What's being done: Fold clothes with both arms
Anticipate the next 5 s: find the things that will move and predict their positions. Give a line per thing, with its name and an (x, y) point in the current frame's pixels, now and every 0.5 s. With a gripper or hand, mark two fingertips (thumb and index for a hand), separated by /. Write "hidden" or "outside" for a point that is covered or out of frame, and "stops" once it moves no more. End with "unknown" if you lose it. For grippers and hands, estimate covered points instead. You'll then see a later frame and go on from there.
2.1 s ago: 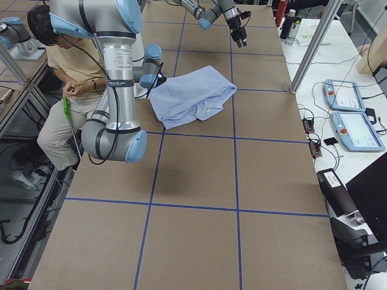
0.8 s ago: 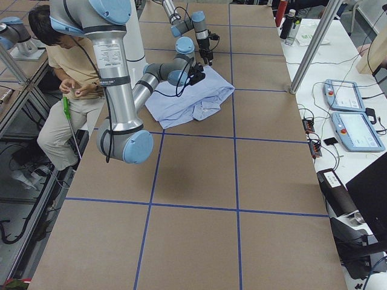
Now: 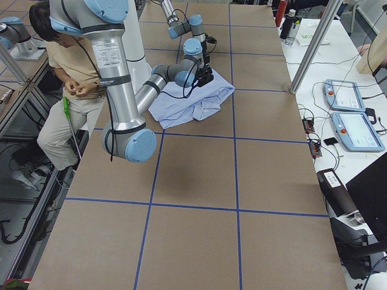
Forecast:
light blue shirt: (187, 96) (192, 95) (199, 94) (210, 92) (221, 89) stops
hand on the left: (76, 88)/(73, 94) (75, 89)/(71, 94) (73, 88)/(70, 94) (72, 88)/(69, 93) (71, 87)/(68, 91) (72, 86)/(69, 91) (74, 86)/(70, 91) (76, 86)/(72, 91) (80, 78)/(81, 81) (72, 73)/(76, 73) (64, 76)/(67, 76)
hand on the right: (77, 88)/(76, 94) (76, 88)/(75, 94) (75, 88)/(73, 93) (75, 87)/(72, 92) (74, 87)/(71, 90) (73, 86)/(69, 91) (72, 86)/(67, 91) (70, 86)/(65, 92) (68, 82)/(62, 87) (64, 76)/(56, 82) (61, 76)/(52, 82)
robot's left gripper: (204, 68)/(207, 69) (206, 68)/(206, 68) (224, 67)/(224, 67) (250, 67)/(250, 67) (258, 63)/(260, 64) (246, 49)/(250, 50) (242, 44)/(245, 45) stops
robot's right gripper: (207, 79)/(194, 87) (208, 81)/(195, 88) (208, 80)/(195, 88) (208, 80)/(195, 88) (210, 80)/(197, 87) (201, 81)/(191, 89) (187, 86)/(180, 95) (184, 93)/(179, 101) (181, 97)/(177, 105) (181, 95)/(176, 103) (192, 92)/(187, 100)

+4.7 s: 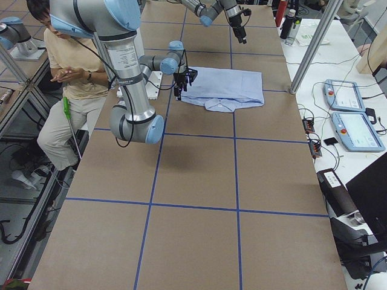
hand on the left: (67, 71)/(71, 70) (63, 79)/(64, 81) (59, 87)/(56, 92) (55, 95)/(49, 102) (63, 97)/(60, 102) (69, 98)/(67, 103) (76, 98)/(73, 103) (73, 96)/(70, 101) (70, 91)/(67, 96) (69, 75)/(70, 79) (68, 59)/(73, 64)
hand on the right: (62, 74)/(53, 80) (60, 77)/(52, 84) (59, 80)/(51, 87) (57, 83)/(50, 91) (66, 91)/(62, 97) (71, 97)/(68, 103) (75, 103)/(74, 110) (74, 99)/(71, 105) (73, 95)/(69, 100) stops
robot's right gripper: (186, 92)/(180, 100) (197, 93)/(193, 101) (204, 98)/(200, 106) (202, 101)/(198, 109) (200, 93)/(192, 101) (199, 89)/(187, 96) (191, 90)/(179, 96) (186, 91)/(174, 96) (185, 92)/(174, 97) (183, 94)/(177, 96) (180, 94)/(180, 94)

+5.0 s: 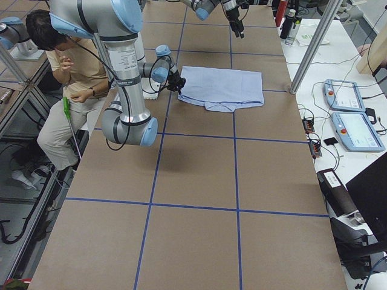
hand on the left: (68, 59)/(73, 63) (68, 60)/(73, 65) (71, 64)/(75, 69) (75, 69)/(78, 75) (74, 78)/(75, 84) (70, 89)/(69, 94) (68, 91)/(67, 95) (69, 90)/(67, 94) (70, 89)/(68, 93) (70, 88)/(68, 92) (70, 91)/(68, 96)
hand on the right: (74, 95)/(72, 100) (73, 99)/(69, 102) (73, 98)/(69, 101) (73, 96)/(69, 100) (73, 94)/(69, 98) (73, 91)/(69, 96) (72, 91)/(68, 95) (72, 90)/(68, 94) (72, 88)/(69, 92) (73, 88)/(70, 92) (84, 91)/(82, 96)
robot's left gripper: (238, 38)/(242, 39) (227, 41)/(233, 40) (197, 57)/(203, 57) (180, 65)/(185, 66) (178, 67)/(183, 68) (179, 68)/(183, 69) (180, 69)/(183, 70) (182, 70)/(182, 70) (181, 63)/(181, 63) (185, 50)/(185, 50) (202, 48)/(202, 48)
robot's right gripper: (180, 94)/(180, 94) (180, 92)/(179, 92) (179, 92)/(179, 92) (179, 92)/(179, 92) (179, 92)/(179, 92) (179, 92)/(179, 92) (179, 92)/(179, 92) (179, 92)/(178, 92) (179, 89)/(178, 89) (186, 78)/(186, 78) (208, 76)/(207, 76)

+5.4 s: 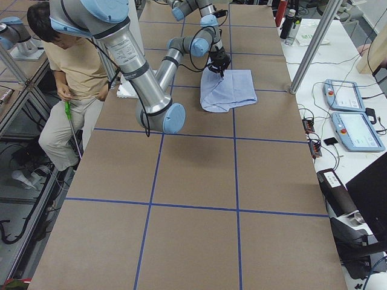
light blue shirt: (226, 88) (229, 87) (232, 87) (235, 88) (238, 89) stops
hand on the left: (70, 95)/(68, 100) (71, 93)/(69, 97) (73, 90)/(71, 95) (73, 89)/(71, 93) (71, 87)/(69, 91) (71, 84)/(69, 88) (71, 83)/(69, 87) (71, 86)/(69, 91) (72, 86)/(70, 91) stops
hand on the right: (99, 95)/(100, 101) (91, 93)/(90, 97) (83, 90)/(80, 94) (77, 87)/(74, 91) (74, 85)/(71, 89) (75, 82)/(72, 86) (76, 82)/(73, 86) (77, 86)/(74, 90) stops
robot's left gripper: (218, 48)/(218, 48) (234, 52)/(235, 52) (242, 58)/(242, 58) (249, 65)/(249, 65) (254, 60)/(260, 61) (249, 53)/(256, 53) (235, 38)/(236, 41) (230, 18)/(226, 22) (227, 5)/(221, 10) outside/(219, 5) outside/(215, 4)
robot's right gripper: (222, 77)/(222, 77) (236, 81)/(236, 81) (242, 84)/(242, 84) (252, 91)/(251, 91) (267, 86)/(259, 90) (269, 85)/(256, 93) (256, 99)/(246, 109) (238, 123)/(231, 136) (215, 150)/(212, 168) (206, 162)/(207, 181) (204, 163)/(204, 182)

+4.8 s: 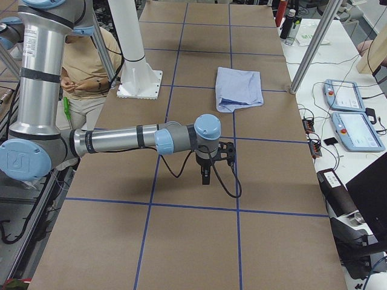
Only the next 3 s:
hand on the left: (74, 85)/(72, 90) (75, 85)/(73, 90) (76, 86)/(73, 90) (76, 85)/(74, 89) (76, 84)/(74, 88) (73, 86)/(72, 91) (71, 98)/(66, 103)
robot's right gripper: (205, 163)/(206, 182) (200, 169)/(202, 188) (200, 174)/(202, 194) (201, 174)/(203, 194) (200, 170)/(202, 190) (198, 176)/(199, 196) (198, 177)/(199, 198)

